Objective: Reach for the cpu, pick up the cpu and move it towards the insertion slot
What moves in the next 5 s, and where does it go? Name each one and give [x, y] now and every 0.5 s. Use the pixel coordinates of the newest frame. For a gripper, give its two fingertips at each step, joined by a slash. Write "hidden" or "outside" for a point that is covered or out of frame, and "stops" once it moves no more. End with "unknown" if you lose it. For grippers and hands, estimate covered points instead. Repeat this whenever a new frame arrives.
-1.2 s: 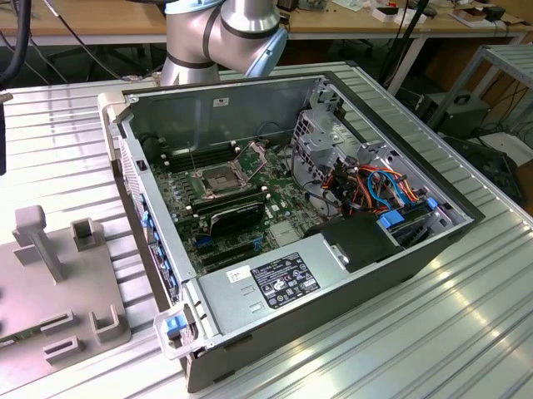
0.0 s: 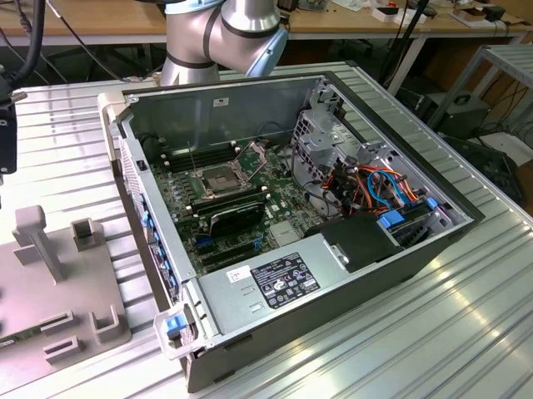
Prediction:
square silver CPU: hidden hidden hidden hidden hidden [1, 207] [2, 204] [3, 203] [5, 202] [8, 200] [12, 199]
gripper: outside outside outside [1, 201]/outside [5, 200]/outside [9, 200]/outside [14, 198]/outside [18, 198]/outside [26, 196]/outside [31, 195]/outside [37, 194]/outside

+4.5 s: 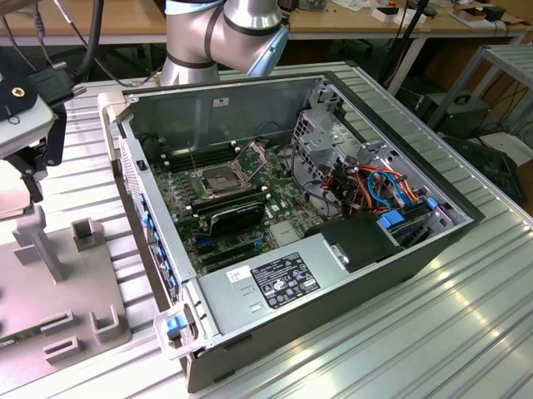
square silver CPU: [8, 200] [12, 199] [16, 198] [20, 197] [24, 196] [32, 195] [39, 193] [46, 192] [54, 190] [61, 189] [67, 187]
gripper: [31, 195]/outside [37, 194]/outside [41, 193]/outside [47, 192]/outside [52, 191]/outside [59, 189]/[4, 201] [66, 188]/[13, 199] [72, 187]/[19, 198] [80, 185]/[28, 196] [86, 184]/[35, 194] [92, 183]/[41, 193]

